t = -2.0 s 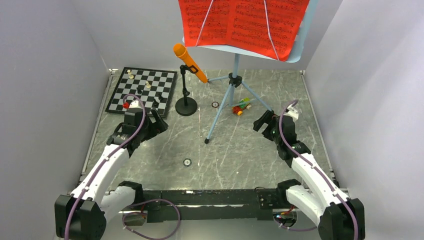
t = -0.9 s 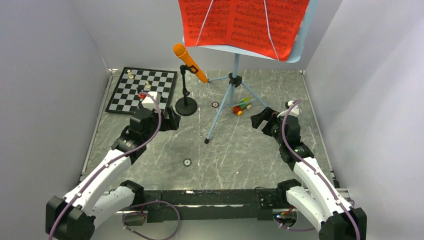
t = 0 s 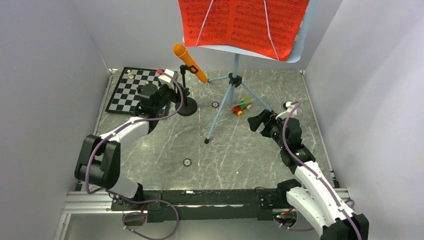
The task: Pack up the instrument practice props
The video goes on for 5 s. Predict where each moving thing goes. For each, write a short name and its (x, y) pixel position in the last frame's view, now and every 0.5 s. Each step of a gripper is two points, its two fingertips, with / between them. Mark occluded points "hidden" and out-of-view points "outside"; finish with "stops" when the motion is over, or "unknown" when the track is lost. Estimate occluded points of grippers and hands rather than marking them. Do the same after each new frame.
orange toy microphone: (190, 63) (190, 63) (190, 63) (189, 64) (182, 73) (184, 102) (196, 119) stops
black microphone stand with round base: (186, 95) (186, 95) (186, 95) (185, 96) (179, 105) (188, 131) (195, 147) (193, 146) stops
small dark-rimmed poker chip: (187, 162) (187, 162) (187, 162) (187, 162) (187, 162) (187, 162) (187, 162) (183, 161) (179, 160) stops
robot's left gripper: (178, 83)/(188, 88) (178, 78)/(187, 83) (181, 75)/(188, 79) (185, 76)/(187, 77) (177, 86)/(179, 87) (183, 113)/(185, 115) (193, 130)/(195, 131) (199, 133)/(201, 135) (191, 127)/(193, 128) (186, 124)/(197, 131) (182, 119)/(196, 132)
robot's right gripper: (249, 118)/(264, 123) (249, 119)/(264, 123) (248, 120)/(264, 124) (249, 120)/(264, 124) (247, 120)/(262, 124) (230, 124)/(244, 124) (224, 128)/(238, 128) (228, 132)/(242, 132) (230, 133)/(244, 133) (229, 135)/(243, 135) (226, 135)/(240, 133)

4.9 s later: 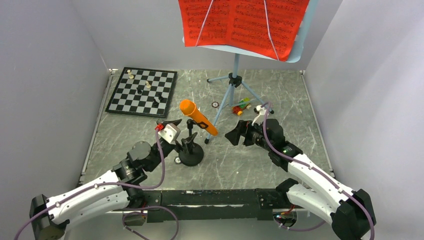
robot's left gripper: (182, 120)/(196, 132) (184, 122)/(194, 134) (194, 124)/(196, 129) (192, 124)/(194, 128) (200, 122)/(203, 125) (195, 123)/(198, 125) stops
robot's right gripper: (226, 135)/(240, 133) (226, 137)/(240, 134) (228, 138)/(242, 134) (227, 138)/(241, 134) (221, 132)/(234, 130) (211, 141)/(223, 137) (204, 143)/(211, 141) (197, 143)/(204, 139) (195, 143)/(199, 141) stops

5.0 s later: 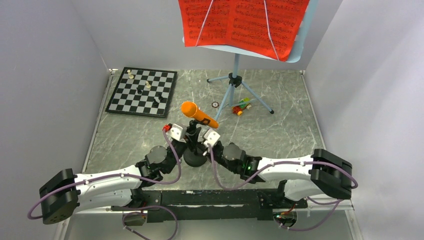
robot's right gripper: (198, 143)/(199, 143) (197, 145)/(198, 144) (201, 154)/(214, 140) (207, 141)/(218, 135) (201, 144)/(210, 142) (197, 142)/(203, 141) (197, 141)/(200, 140) (196, 143)/(199, 141) (201, 146)/(203, 143) (204, 145)/(205, 143) (208, 149)/(220, 137)

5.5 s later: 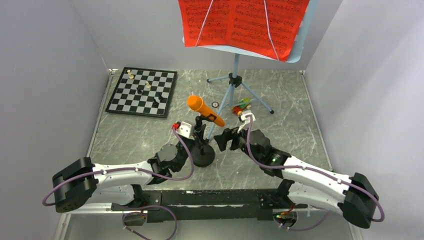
orange toy microphone: (205, 111) (205, 113) (206, 115) (205, 115) (203, 114) (202, 114) (200, 115) (198, 114) (198, 116) (202, 121) (203, 122)
robot's left gripper: (203, 123)/(205, 124) (202, 124)/(204, 125) (202, 125)/(205, 126) (201, 125)/(204, 126) (199, 125)/(201, 126) (199, 126)/(201, 127) (198, 126)/(200, 127) (196, 127)/(199, 127) (197, 130)/(200, 130) (198, 134)/(201, 135) (186, 132)/(200, 137)
robot's right gripper: (214, 136)/(230, 130) (208, 137)/(217, 141) (207, 139)/(210, 144) (204, 141)/(207, 144) (203, 140)/(203, 140) (201, 141)/(209, 142) (200, 143)/(203, 143) (199, 143)/(199, 143) (199, 145)/(204, 142) (214, 145)/(231, 136) (220, 138)/(237, 132)

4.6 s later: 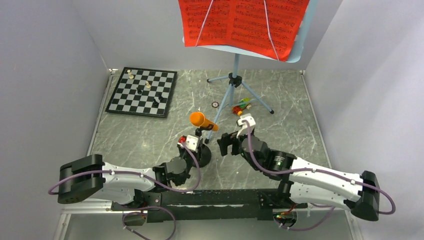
orange toy microphone: (203, 122) (203, 121) (203, 121) (203, 121) (205, 125) (204, 130) (202, 131) (203, 132) (202, 132) (203, 131) (210, 129)
robot's left gripper: (195, 135)/(202, 138) (185, 132)/(198, 137) (192, 130)/(204, 137) (201, 127)/(203, 128) (202, 133)/(205, 135) (201, 136)/(204, 138) (200, 139)/(203, 141) (201, 139)/(204, 141) (202, 139)/(205, 141) stops
robot's right gripper: (218, 139)/(236, 133) (220, 138)/(237, 132) (220, 139)/(237, 133) (219, 140)/(235, 134) (212, 137)/(228, 128) (201, 141)/(215, 128) (202, 137)/(215, 123) (199, 139)/(211, 125) (198, 133)/(204, 125) (199, 131)/(205, 124) (204, 131)/(210, 124)

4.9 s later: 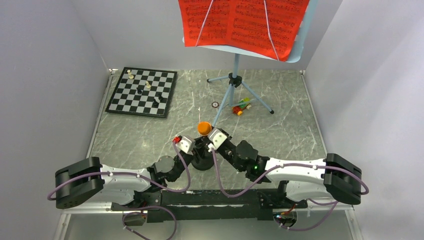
orange toy microphone: (206, 131) (222, 121) (235, 117) (237, 123) (222, 123) (208, 126) (200, 134) (195, 138) (191, 136) (163, 121) (137, 121)
robot's left gripper: (205, 139)/(208, 141) (205, 140)/(208, 142) (203, 140)/(209, 144) (195, 139)/(207, 147) (188, 126)/(204, 141) (197, 134)/(205, 157) (196, 131)/(206, 152) (199, 132)/(206, 151) (202, 140)/(204, 147) (170, 118)/(176, 120) (137, 130)/(141, 126)
robot's right gripper: (203, 131)/(209, 124) (219, 117)/(227, 112) (229, 114)/(238, 110) (232, 121)/(240, 117) (225, 111)/(233, 107) (194, 127)/(199, 121) (186, 132)/(190, 126) (185, 136)/(187, 129) (183, 139)/(186, 127) (191, 135)/(201, 119) (185, 145)/(194, 128)

